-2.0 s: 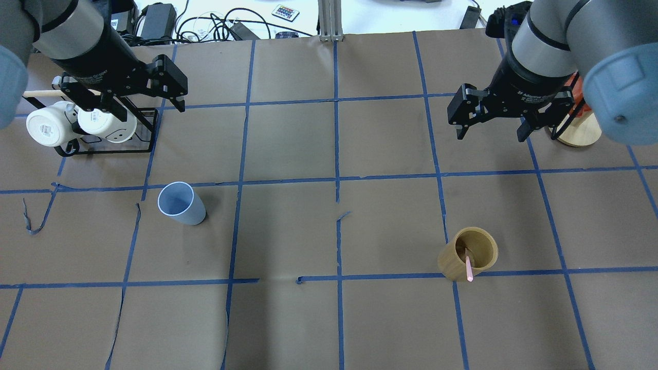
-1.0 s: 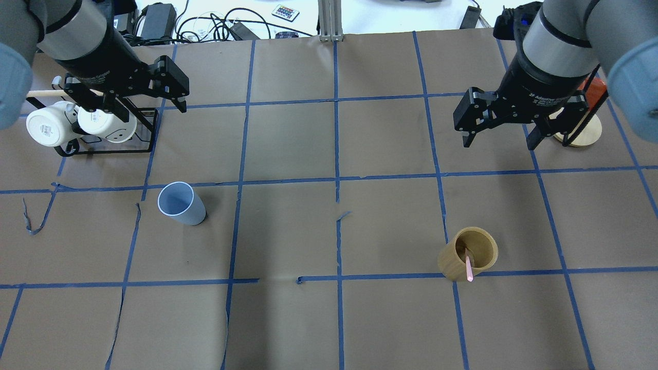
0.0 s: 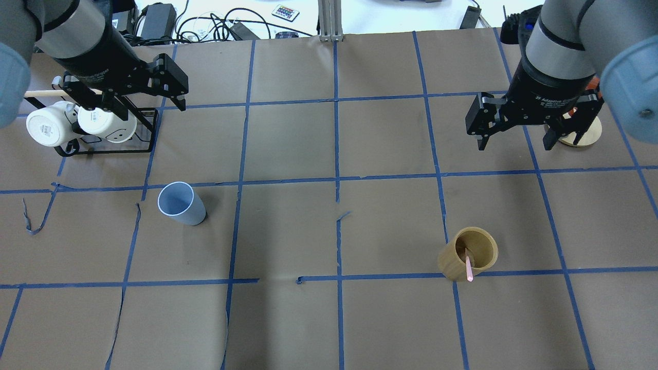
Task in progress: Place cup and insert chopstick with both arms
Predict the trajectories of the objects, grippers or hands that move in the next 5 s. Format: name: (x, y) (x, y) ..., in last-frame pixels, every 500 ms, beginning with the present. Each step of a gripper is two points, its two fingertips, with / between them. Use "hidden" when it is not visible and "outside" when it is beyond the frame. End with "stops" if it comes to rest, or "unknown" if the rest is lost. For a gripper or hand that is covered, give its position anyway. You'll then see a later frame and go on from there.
light blue cup: (182, 203) (182, 203) (182, 203) (182, 203) (182, 203) (182, 203) (182, 203) (182, 203) (193, 187) (230, 150) (290, 134)
robot's left gripper: (129, 116)/(182, 106) (128, 117)/(181, 107) (122, 128)/(174, 121) (118, 166)/(163, 161) (134, 185)/(175, 181) (134, 194)/(174, 191) (143, 201)/(179, 199) (155, 202)/(175, 201) (168, 185)/(170, 185) (212, 149)/(214, 149) (273, 134)/(275, 133)
robot's right gripper: (483, 145)/(543, 145) (482, 148)/(541, 150) (479, 169)/(536, 175) (483, 200)/(540, 210) (472, 215)/(527, 231) (455, 229)/(508, 248) (453, 246)/(503, 264) (457, 263)/(496, 279) (459, 267)/(494, 281) (464, 272)/(481, 279) (459, 270)/(476, 277)

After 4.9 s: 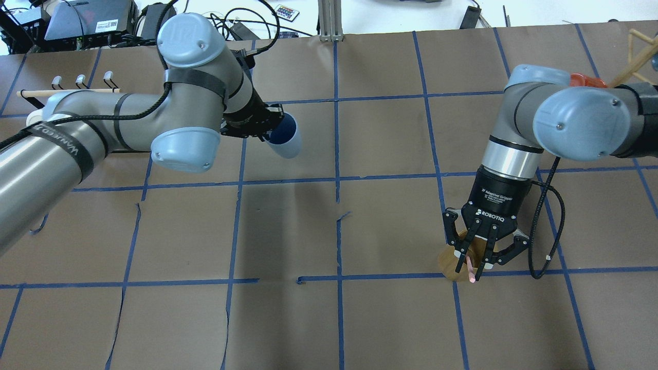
light blue cup: (283, 136) (316, 128) (325, 132) stops
pink chopstick: (469, 265) (468, 260) (471, 253) (471, 236) (462, 213) (427, 173) (378, 110) (354, 66) (338, 68) (327, 80) (326, 95)
robot's left gripper: (262, 137)/(264, 137) (298, 129)/(300, 128) (307, 133)/(309, 133) (311, 134)/(313, 133) (294, 119)/(326, 110) (235, 102)/(275, 98) (194, 99)/(236, 97) (173, 104)/(216, 103) (154, 116)/(202, 113) (148, 117)/(197, 114) (148, 116)/(197, 113)
robot's right gripper: (459, 270)/(476, 277) (465, 269)/(470, 271) (467, 259)/(471, 261) (469, 237)/(474, 240) (463, 213)/(468, 216) (422, 170)/(427, 173) (372, 101)/(374, 105) (348, 51)/(349, 55) (334, 50)/(334, 54) (323, 62)/(323, 65) (322, 77)/(322, 81)

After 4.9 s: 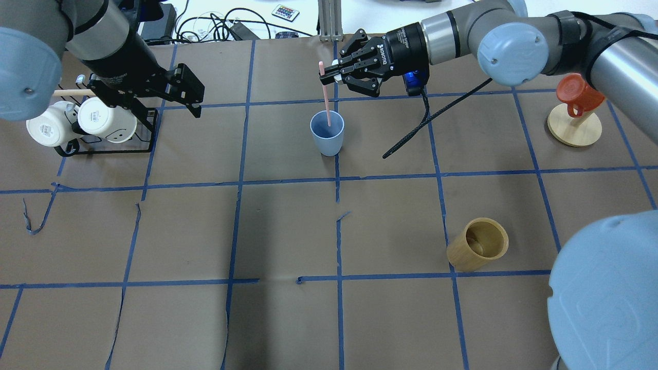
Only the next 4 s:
pink chopstick: (326, 95) (326, 101) (323, 135) stops
robot's right gripper: (322, 76)/(322, 79) (322, 77)/(322, 81) (321, 53)/(327, 86) (330, 42)/(339, 80) (337, 54)/(358, 92) (398, 110)/(447, 124) (452, 121)/(506, 114) (474, 107)/(530, 98) (470, 122)/(525, 115)

